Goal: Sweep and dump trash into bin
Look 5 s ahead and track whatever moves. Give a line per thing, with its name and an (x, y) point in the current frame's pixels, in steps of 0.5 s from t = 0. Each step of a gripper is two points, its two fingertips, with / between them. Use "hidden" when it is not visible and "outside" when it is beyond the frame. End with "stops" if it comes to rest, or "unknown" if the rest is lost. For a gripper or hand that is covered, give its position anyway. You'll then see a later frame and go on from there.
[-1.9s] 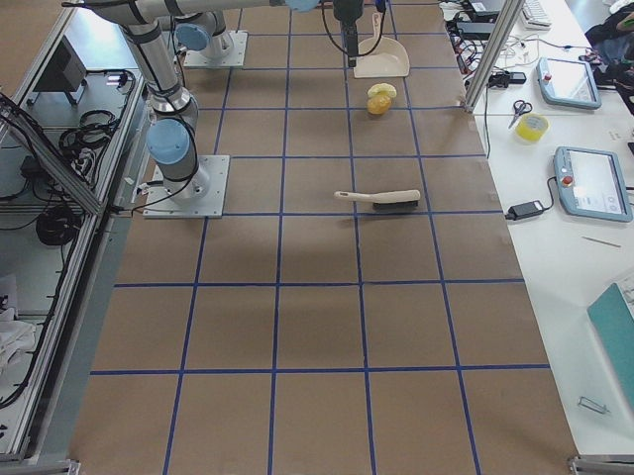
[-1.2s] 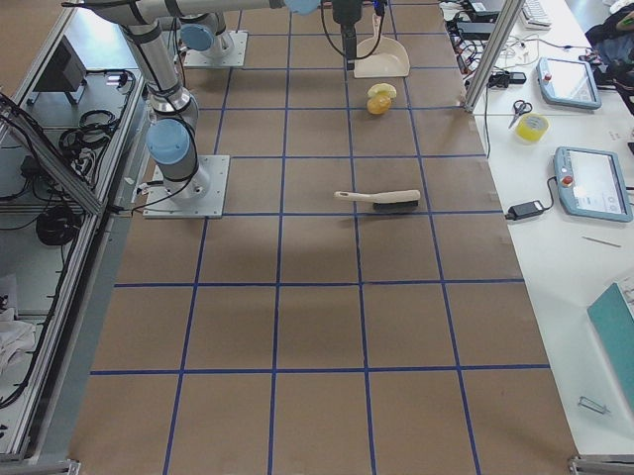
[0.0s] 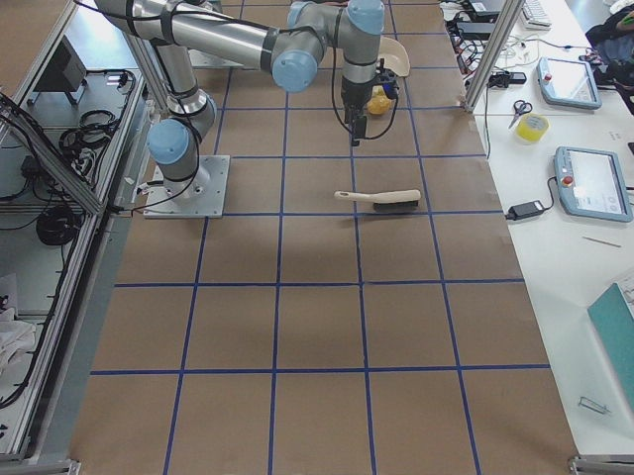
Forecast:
beige hand brush: (384, 199) (384, 199) (384, 199) (384, 199) (384, 199) (384, 199) (384, 199) (386, 199) (389, 186) (392, 169) (390, 146)
robot's left gripper: outside outside outside/(350, 1) (381, 9)/(361, 10) (392, 15)/(372, 15) (394, 23)/(374, 22) (391, 26)/(372, 25) (388, 28)/(372, 27) (383, 30)/(376, 29) stops
robot's right gripper: (349, 126)/(355, 147) (353, 154)/(358, 175) (355, 172)/(359, 193) (354, 181)/(358, 203) (350, 187)/(353, 210) (349, 189)/(352, 210) (349, 192)/(351, 209) (351, 198)/(351, 204) (358, 189)/(358, 195) (360, 169)/(360, 175) (358, 138)/(357, 143)

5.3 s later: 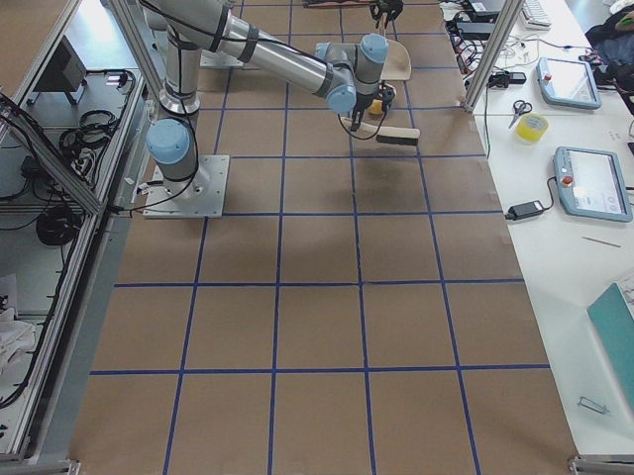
beige hand brush: (386, 133) (383, 119) (380, 105) (378, 91) (378, 78) (379, 66) (379, 60) (375, 65) (369, 73) (372, 80) (375, 87)
orange potato-like lump: (377, 105) (380, 97) (383, 90) (385, 82) hidden hidden hidden (383, 61) (383, 65) (383, 70) (383, 75)
pale bread piece: (382, 90) (384, 84) (386, 78) (387, 72) (387, 64) (387, 56) (388, 53) (389, 55) stops
yellow-green sponge: hidden hidden hidden (392, 77) hidden hidden hidden (391, 57) (391, 60) (390, 63) (389, 66)
robot's right gripper: (354, 124)/(353, 130) (340, 109)/(339, 114) (339, 100)/(338, 104) (348, 82)/(346, 87) (350, 66)/(349, 70) (350, 52)/(348, 57) (349, 49)/(348, 53) (346, 56)/(344, 60) (341, 62)/(339, 66) (346, 69)/(344, 73) (345, 81)/(343, 85)

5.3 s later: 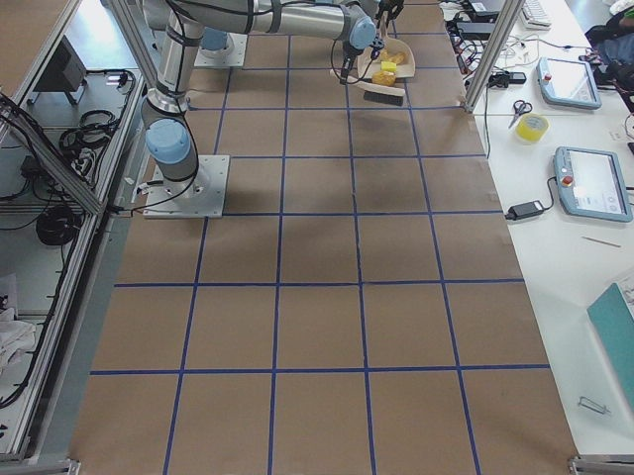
beige hand brush: (376, 91) (374, 86) (371, 80) (373, 69) (376, 57) (369, 52) (366, 48) (364, 44) (361, 40) (362, 36) (364, 33)
orange potato-like lump: (383, 78) (384, 76) (385, 75) (393, 70) (402, 65) (404, 66) (401, 66) (397, 65) (394, 64) stops
yellow-green sponge: (388, 67) (387, 67) (387, 67) hidden hidden (385, 59) (383, 59) (380, 58) (377, 58) stops
robot's right gripper: (344, 80)/(342, 84) (344, 76)/(342, 80) (343, 72)/(341, 76) (347, 59)/(345, 63) (348, 47)/(346, 52) (339, 41)/(337, 45) (334, 35)/(332, 39) (334, 29)/(331, 33) (332, 22)/(328, 27) (333, 15)/(330, 19) (335, 11)/(331, 15)

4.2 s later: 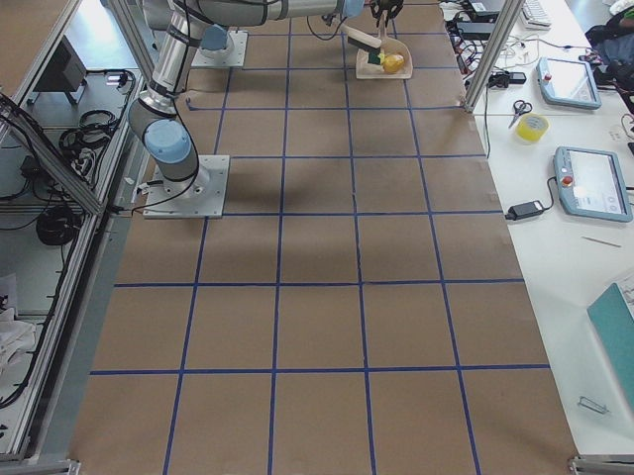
beige hand brush: (361, 39) (362, 35) (364, 33) (365, 33) (367, 35) (371, 39) (369, 45) (365, 53) (365, 65) (377, 87) (390, 109)
orange potato-like lump: (392, 63) (392, 64) (391, 64) (391, 64) (393, 65) (398, 65) (401, 63) (403, 59) (404, 56) hidden hidden
robot's left gripper: (385, 29)/(378, 29) (385, 29)/(378, 29) (385, 29)/(378, 29) (385, 29)/(378, 29) (384, 29)/(377, 29) (384, 29)/(377, 29) (384, 29)/(377, 29) (384, 29)/(377, 29) (385, 25)/(378, 25) (385, 14)/(378, 15) outside
robot's right gripper: (332, 21)/(329, 25) (334, 13)/(330, 17) (336, 10)/(332, 14) (337, 11)/(334, 16) (337, 17)/(333, 21) (341, 24)/(338, 29) (340, 14)/(336, 18) (336, 28)/(332, 32) (332, 50)/(329, 54) (341, 67)/(338, 71) (354, 99)/(353, 104)

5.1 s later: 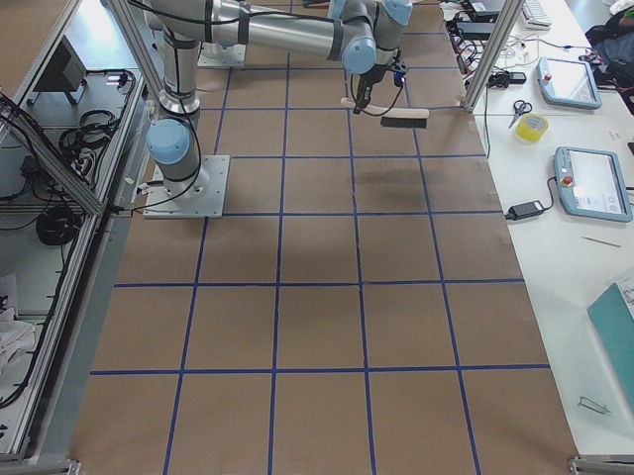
beige hand brush: (393, 115) (402, 157) (403, 182) (398, 194) (395, 197) (392, 198) stops
robot's right gripper: (357, 110)/(356, 115) (367, 159)/(367, 165) (367, 184)/(368, 190) (362, 194)/(363, 200) (359, 195)/(359, 201) (358, 193)/(358, 201) (363, 179)/(365, 202) (371, 152)/(371, 175) (372, 121)/(370, 144) (367, 91)/(367, 113) (358, 72)/(361, 92)

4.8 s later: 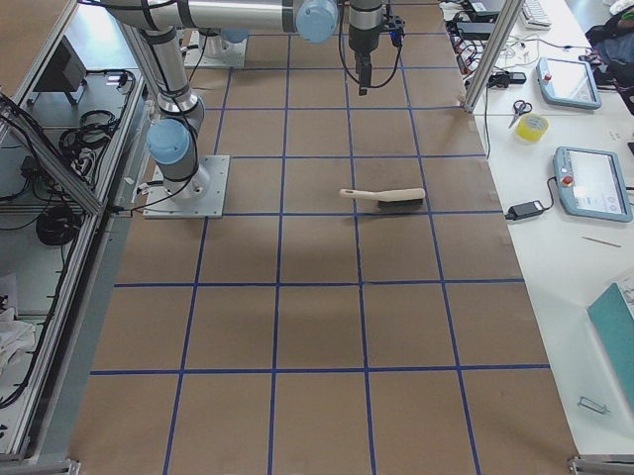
robot's left gripper: outside outside (377, 2)/(370, 1) (377, 27)/(370, 26) (379, 27)/(372, 26) (377, 30)/(370, 29) (382, 27)/(370, 26) (389, 0)/outside outside outside outside

